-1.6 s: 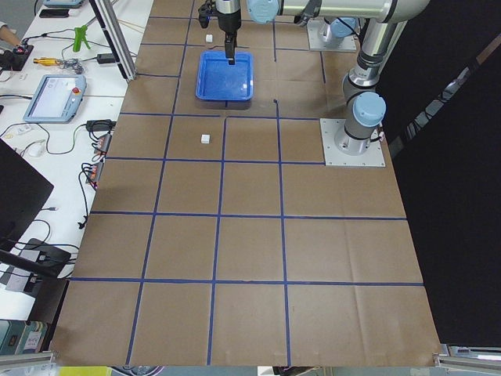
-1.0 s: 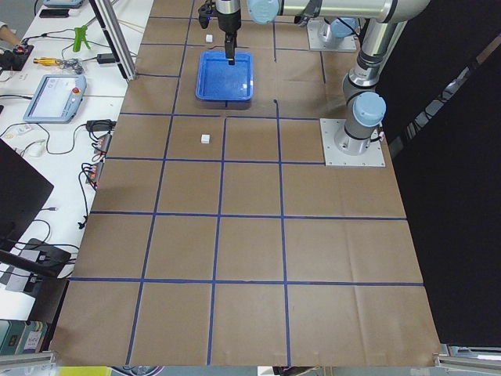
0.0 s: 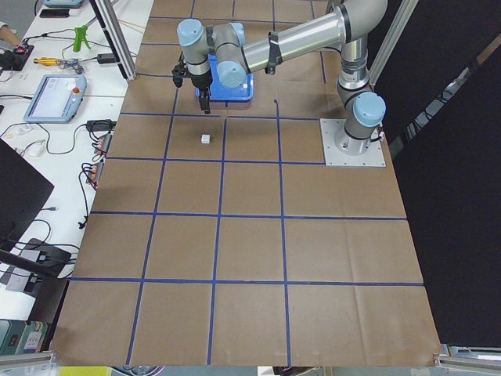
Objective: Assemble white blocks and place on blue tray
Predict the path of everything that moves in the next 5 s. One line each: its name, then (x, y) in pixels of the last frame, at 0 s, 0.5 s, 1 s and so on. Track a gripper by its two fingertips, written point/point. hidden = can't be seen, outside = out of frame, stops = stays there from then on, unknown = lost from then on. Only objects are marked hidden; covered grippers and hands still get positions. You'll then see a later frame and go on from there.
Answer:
white block: (205, 139) (205, 139) (205, 139) (205, 139) (205, 126) (210, 107) (220, 83) (225, 79) stops
robot's left gripper: (209, 111)/(210, 94) (205, 136)/(207, 119) (206, 145)/(208, 130) (208, 144)/(209, 134) (206, 133)/(208, 127) (211, 103)/(215, 98) (219, 84)/(226, 82) (222, 83)/(229, 83) (224, 85)/(231, 84) (218, 78)/(234, 78) (219, 61)/(238, 59)
robot's right gripper: outside outside outside outside outside/(191, 0) (213, 19)/(197, 19) (217, 32)/(201, 31) (218, 38)/(202, 37) (218, 40)/(204, 39) (213, 41)/(207, 41) (210, 35)/(204, 34)

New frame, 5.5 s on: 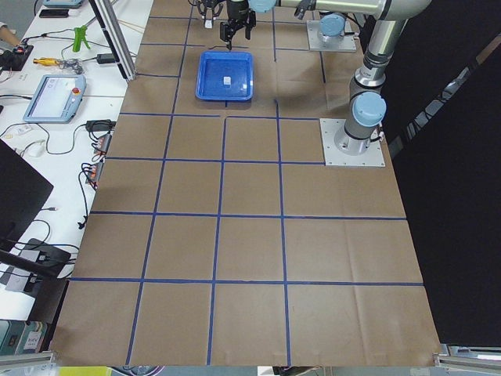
white block: (208, 23) (212, 38) (216, 51) (221, 63) (225, 73) (227, 75) stops
robot's left gripper: (230, 51)/(247, 42) (240, 44)/(246, 30) (239, 56)/(239, 41) (236, 60)/(235, 45) (235, 59)/(234, 44) (235, 59)/(234, 44) stops
robot's right gripper: (213, 28)/(207, 27) (217, 42)/(210, 41) (224, 61)/(217, 59) (228, 73)/(221, 72) (230, 76)/(223, 76) (231, 78)/(224, 78) stops

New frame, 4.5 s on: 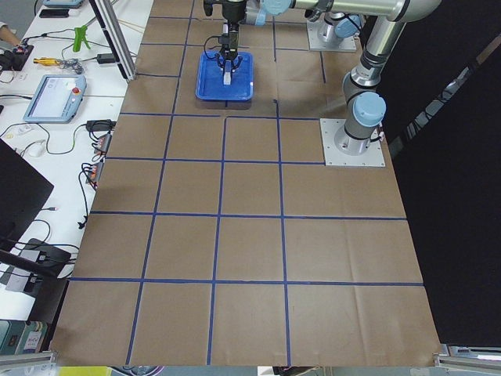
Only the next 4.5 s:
robot's left gripper: (232, 57)/(231, 41) (232, 57)/(232, 41) (233, 57)/(232, 42) (231, 59)/(231, 44) (227, 61)/(228, 46) (226, 58)/(227, 42) (224, 49)/(225, 34) (226, 48)/(227, 33) stops
robot's right gripper: (232, 79)/(225, 79) (232, 80)/(225, 79) (233, 79)/(223, 78) (233, 75)/(216, 72) (225, 62)/(209, 59) (224, 32)/(213, 27) outside outside stops

